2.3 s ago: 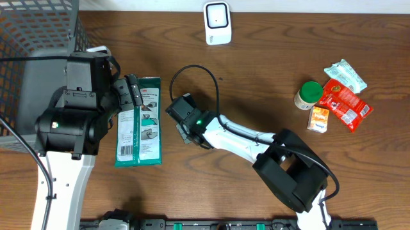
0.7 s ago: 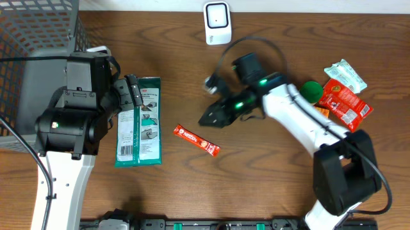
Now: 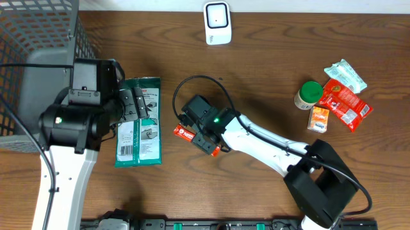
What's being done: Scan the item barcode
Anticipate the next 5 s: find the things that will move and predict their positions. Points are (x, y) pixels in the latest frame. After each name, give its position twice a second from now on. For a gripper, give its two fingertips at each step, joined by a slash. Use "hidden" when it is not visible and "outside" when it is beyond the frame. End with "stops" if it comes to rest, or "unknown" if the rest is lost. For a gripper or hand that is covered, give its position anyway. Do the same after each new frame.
red coffee stick sachet: (197, 141) (197, 141) (198, 141) (201, 125) (207, 113) (207, 107) (198, 105) (189, 104) (182, 117) (201, 126) (207, 131)
robot's left gripper: (107, 106)/(140, 100) (115, 107)/(145, 101) (124, 108)/(154, 101) (140, 108)/(168, 100) (163, 89)/(184, 86) (184, 94)/(205, 97) (191, 94)/(208, 98) (192, 93)/(193, 93) (180, 109)/(181, 109) (203, 120)/(204, 120) (201, 122)/(223, 122)
robot's right gripper: (201, 144)/(212, 129) (202, 150)/(212, 136) (205, 146)/(205, 146) (205, 133)/(205, 133) (212, 120)/(212, 120) (211, 115)/(211, 115) (202, 114)/(202, 114) (200, 116)/(198, 111) (209, 114)/(216, 109) (235, 120)/(253, 115) (239, 119)/(258, 114)

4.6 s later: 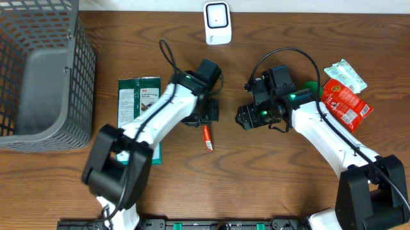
red coffee stick sachet: (206, 128) (208, 132) (209, 135) (209, 135) (212, 135) (223, 133) (222, 131) (221, 130) (215, 130) (223, 138) (223, 139)
robot's left gripper: (206, 121)/(207, 121) (200, 120)/(223, 119) (195, 114)/(196, 114) (195, 138)/(197, 138) (210, 151)/(212, 151) (233, 120)/(242, 120) (200, 110)/(210, 109) (195, 109)/(205, 107) (204, 126)/(214, 126) (214, 145)/(220, 144) (215, 145)/(230, 143)
robot's right gripper: (237, 119)/(255, 115) (239, 119)/(258, 114) (239, 119)/(258, 115) (238, 119)/(259, 115) (239, 121)/(260, 116) (253, 116)/(278, 115) (242, 131)/(242, 131) (240, 151)/(241, 151) (241, 132)/(242, 132) (245, 124)/(251, 124) (244, 130)/(257, 132)

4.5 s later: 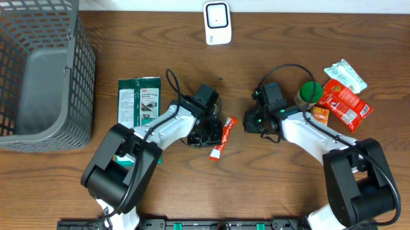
red coffee stick sachet: (223, 138) (223, 139) (223, 140) (226, 139) (224, 136) (219, 138) (218, 142) (218, 143) (218, 138) (219, 132) (217, 116)
robot's left gripper: (214, 145)/(220, 144) (215, 145)/(230, 143) (178, 125)/(196, 122) (172, 125)/(190, 122) (172, 125)/(190, 122) (163, 111)/(179, 105) (158, 115)/(174, 108) (155, 115)/(171, 108) (155, 115)/(171, 108) (154, 115)/(170, 109) (161, 112)/(176, 105)
robot's right gripper: (245, 124)/(251, 124) (244, 130)/(257, 132) (220, 147)/(235, 146) (220, 150)/(229, 150) (224, 147)/(224, 147) (225, 130)/(225, 130) (216, 151)/(227, 144) (216, 156)/(225, 150) (222, 144)/(228, 141) (225, 142)/(225, 142) (222, 123)/(222, 123)

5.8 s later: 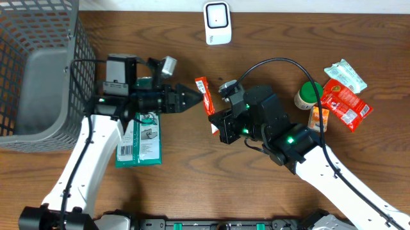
red coffee stick sachet: (208, 106) (206, 106) (204, 105) (208, 109) (208, 108) (208, 105) (213, 98) (230, 70) hidden hidden hidden
robot's left gripper: (193, 98)/(203, 97) (204, 98)/(205, 99) (204, 95)/(205, 95) (209, 98)/(209, 99) (210, 97)/(210, 97) (208, 92)/(212, 95) (172, 68)/(185, 68) (124, 76)/(144, 64) (107, 81)/(132, 67) stops
robot's right gripper: (210, 118)/(210, 118) (205, 121)/(205, 121) (216, 118)/(224, 109) (223, 125)/(222, 116) (208, 127)/(208, 122) (208, 121)/(208, 121) (211, 118)/(211, 118) (238, 82)/(238, 82) (251, 31)/(251, 31) (242, 12)/(242, 12) (238, 22)/(238, 22)

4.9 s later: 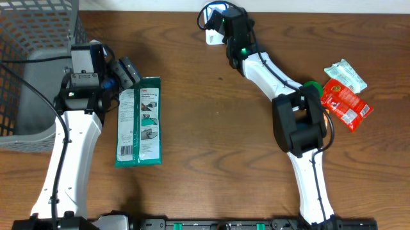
red coffee stick sachet: hidden hidden (234, 13) (240, 9) (252, 26) (252, 31) (252, 32) (252, 32) (251, 32) (280, 39) (316, 47)
robot's right gripper: (239, 19)/(239, 19) (238, 26)/(239, 26) (243, 17)/(243, 17) (246, 11)/(246, 11) (262, 4)/(262, 4) (274, 30)/(294, 22) (255, 37)/(271, 30) (251, 38)/(264, 31) (252, 41)/(259, 38) (264, 35)/(264, 35) (316, 49)/(316, 49)

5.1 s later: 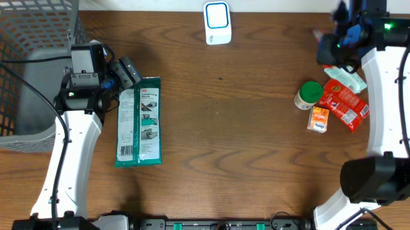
red coffee stick sachet: (324, 49) (341, 104) stops
green and white glove packet: (138, 122) (138, 122) (138, 122) (138, 122) (138, 122) (138, 122) (138, 122) (156, 123) (181, 124) (189, 126) (187, 127)
robot's left gripper: (107, 82)/(132, 67) (107, 82)/(132, 67) (107, 82)/(132, 67) (106, 77)/(132, 62) (119, 98)/(131, 91) (121, 112)/(122, 111) (119, 124)/(120, 124) (145, 123)/(146, 122) (173, 123)/(174, 123) (170, 123)/(172, 123) (168, 123)/(169, 123)
robot's right gripper: (328, 59)/(328, 59) (342, 90)/(349, 93) (315, 82)/(338, 90) (262, 80)/(290, 81) (225, 108)/(251, 102) (222, 110)/(247, 103) (222, 110)/(248, 103) (224, 112)/(250, 108) (220, 122)/(245, 121) (207, 135)/(230, 137) (203, 136)/(227, 137)

